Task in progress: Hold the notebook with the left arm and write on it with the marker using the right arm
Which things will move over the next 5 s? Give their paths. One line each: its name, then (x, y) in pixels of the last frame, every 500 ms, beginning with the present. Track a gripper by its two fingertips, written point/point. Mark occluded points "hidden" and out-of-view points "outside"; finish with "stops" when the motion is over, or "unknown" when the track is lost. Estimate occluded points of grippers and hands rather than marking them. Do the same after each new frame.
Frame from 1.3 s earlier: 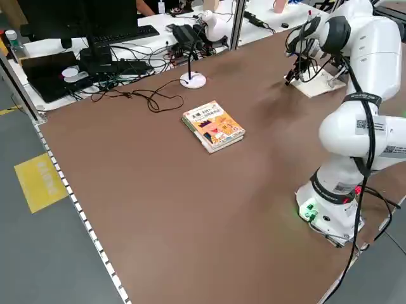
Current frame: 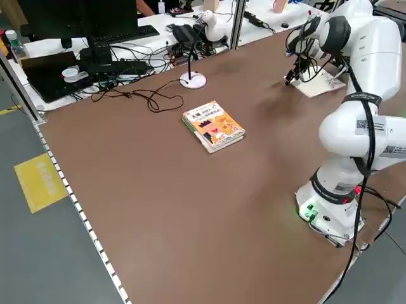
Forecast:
left gripper: (285, 80)/(287, 85) (285, 80)/(287, 85) (285, 80)/(287, 85) (285, 80)/(287, 85) (285, 80)/(287, 85) (285, 80)/(287, 85) (285, 80)/(287, 85) (285, 80)/(287, 85) (285, 80)/(287, 84) (283, 74)/(285, 78) (281, 69)/(283, 73)
right gripper: (340, 70)/(344, 73) (339, 71)/(343, 74) (338, 71)/(342, 74) (338, 71)/(341, 74) (337, 69)/(340, 73) (336, 68)/(339, 71) (335, 64)/(339, 68) (336, 58)/(341, 61) (338, 51)/(342, 54) (337, 46)/(342, 49) (337, 41)/(341, 44)

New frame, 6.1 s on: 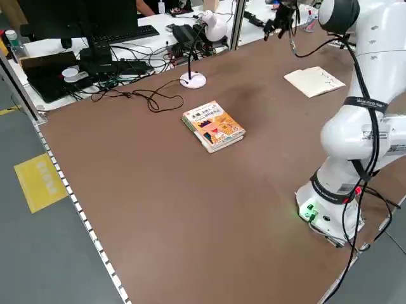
left gripper: (265, 40)/(279, 38) (252, 35)/(268, 32) (242, 31)/(260, 28) (236, 29)/(255, 27) (230, 27)/(249, 25) (229, 27)/(250, 25) (231, 28)/(254, 26) (239, 28)/(261, 26) (246, 28)/(268, 26) outside outside
right gripper: (335, 48)/(341, 46) (333, 47)/(343, 46) (333, 44)/(345, 44) (334, 38)/(347, 39) (335, 32)/(348, 34) (339, 25)/(352, 28) (346, 17)/(358, 22) outside outside outside outside

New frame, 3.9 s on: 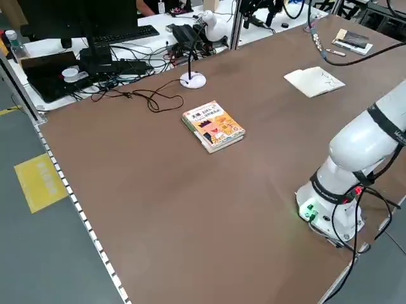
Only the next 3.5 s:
left gripper: (246, 28)/(268, 26) outside outside outside outside outside (237, 6)/(260, 3) (236, 4)/(260, 2)

